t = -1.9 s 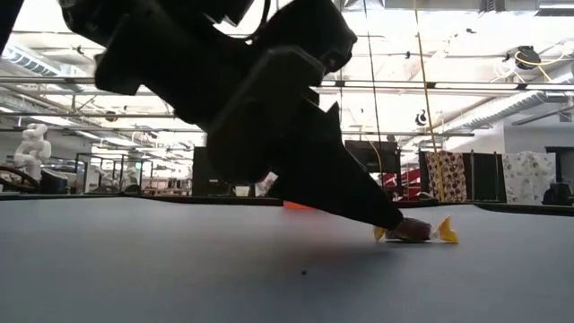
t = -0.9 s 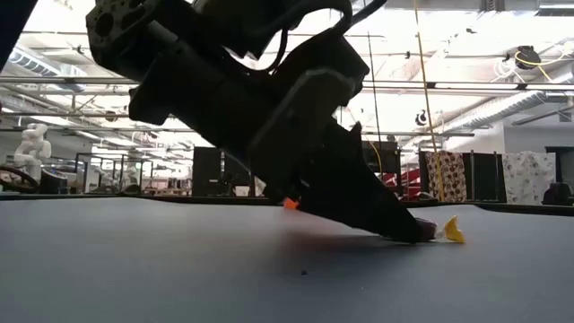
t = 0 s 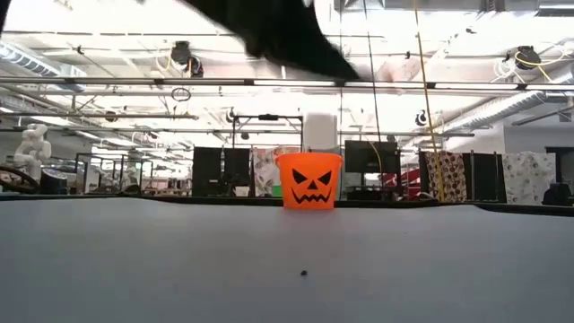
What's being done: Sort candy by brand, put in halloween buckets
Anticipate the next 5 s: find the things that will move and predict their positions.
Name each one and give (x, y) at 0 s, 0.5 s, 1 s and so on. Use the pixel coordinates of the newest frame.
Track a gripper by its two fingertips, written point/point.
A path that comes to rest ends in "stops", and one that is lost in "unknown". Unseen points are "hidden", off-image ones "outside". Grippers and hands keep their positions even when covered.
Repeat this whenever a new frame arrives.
robot's left gripper: (359, 89)/(361, 88) outside outside outside outside outside outside outside outside outside outside

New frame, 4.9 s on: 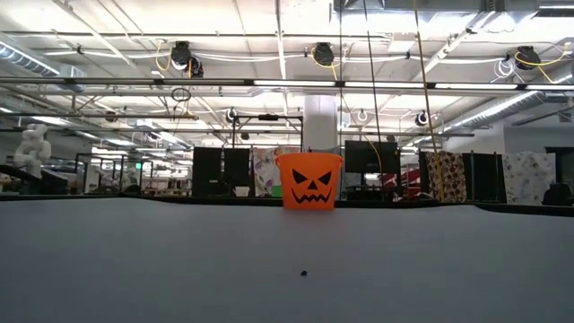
robot's left gripper: outside outside outside outside outside outside outside outside (202, 49)/(202, 49) (168, 61)/(168, 61) (154, 85)/(154, 85)
robot's right gripper: outside outside outside outside outside outside outside outside (391, 34)/(391, 34) (404, 81)/(404, 81) (402, 103)/(402, 103)

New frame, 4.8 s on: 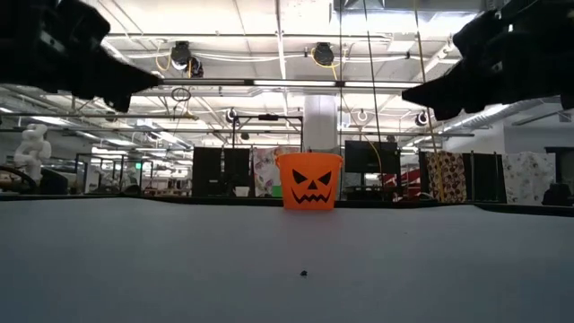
robot's left gripper: (158, 74)/(158, 74) (153, 84)/(153, 84) (148, 90)/(148, 90) (145, 79)/(145, 79) (147, 65)/(147, 65) (150, 81)/(150, 81) (151, 88)/(151, 88) (151, 88)/(151, 88) (152, 89)/(152, 89) (152, 89)/(152, 89) (150, 85)/(150, 85)
robot's right gripper: (401, 94)/(401, 94) (407, 107)/(407, 107) (414, 118)/(414, 118) (430, 108)/(430, 108) (440, 91)/(440, 91) (444, 97)/(444, 97) (443, 99)/(443, 99) (444, 102)/(444, 102) (448, 91)/(448, 91) (456, 79)/(456, 79) (459, 77)/(459, 77)

